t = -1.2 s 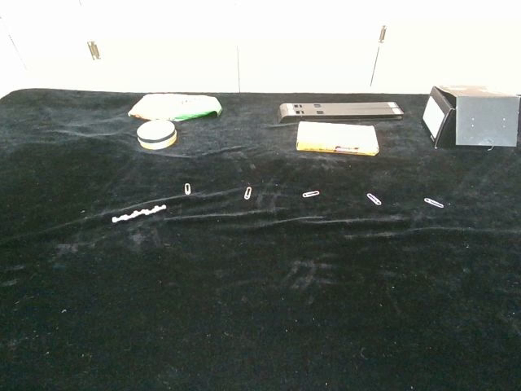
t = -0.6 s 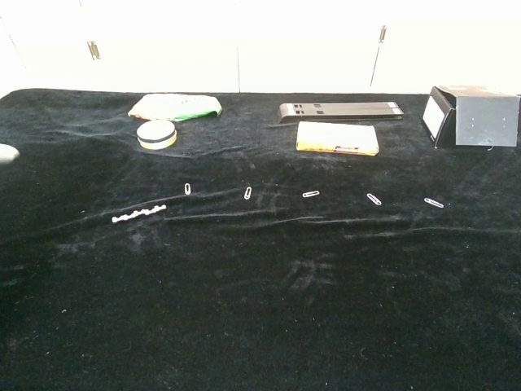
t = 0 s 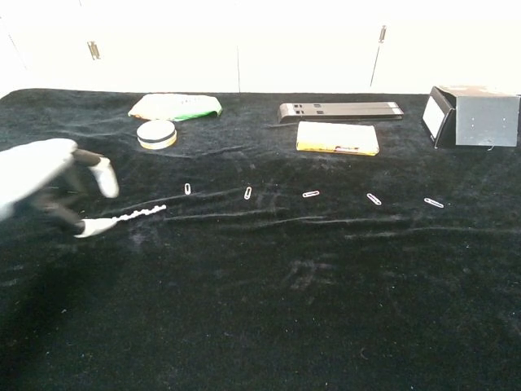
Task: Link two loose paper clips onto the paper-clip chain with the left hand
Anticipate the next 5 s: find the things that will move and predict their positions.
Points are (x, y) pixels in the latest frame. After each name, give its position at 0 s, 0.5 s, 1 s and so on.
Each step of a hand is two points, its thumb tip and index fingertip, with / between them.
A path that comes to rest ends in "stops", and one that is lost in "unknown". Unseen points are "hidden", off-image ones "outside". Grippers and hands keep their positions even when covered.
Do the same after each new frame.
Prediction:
silver beaded magnetic chain: (139, 213) (139, 213) (139, 213) (139, 213) (139, 213) (146, 198) (178, 186) (204, 179) (227, 178) (261, 184) (271, 187)
pale paper clip: (187, 189) (187, 189) (187, 189) (187, 189) (187, 189) (187, 189) hidden hidden (203, 186) (237, 192) (247, 192)
white five-fingered robot hand: (115, 222)/(113, 196) (144, 213)/(143, 197) (146, 210)/(144, 199) (148, 218)/(147, 206) (146, 215)/(145, 209) (152, 198)/(150, 194) (185, 187)/(183, 183) (212, 180)/(210, 175) (235, 179)/(232, 175) (269, 185)/(267, 181) (279, 188)/(277, 184)

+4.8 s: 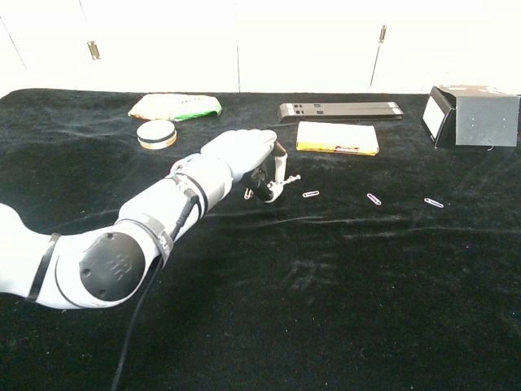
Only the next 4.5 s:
silver beaded magnetic chain: (274, 186) (268, 189) (273, 191) (276, 208) (282, 240) (283, 252) (276, 260) stops
pale paper clip: (248, 191) (246, 193) (248, 193) hidden hidden hidden (247, 257) stops
pale paper clip: (247, 193) (246, 195) (248, 195) hidden hidden hidden (247, 270) stops
white five-fingered robot hand: (282, 187)/(279, 182) (276, 190)/(274, 186) (280, 192)/(277, 188) (283, 212)/(279, 206) (287, 245)/(284, 239) (284, 255)/(288, 227) (270, 261)/(291, 168) (226, 220)/(250, 121) (40, 204)/(70, 97) outside

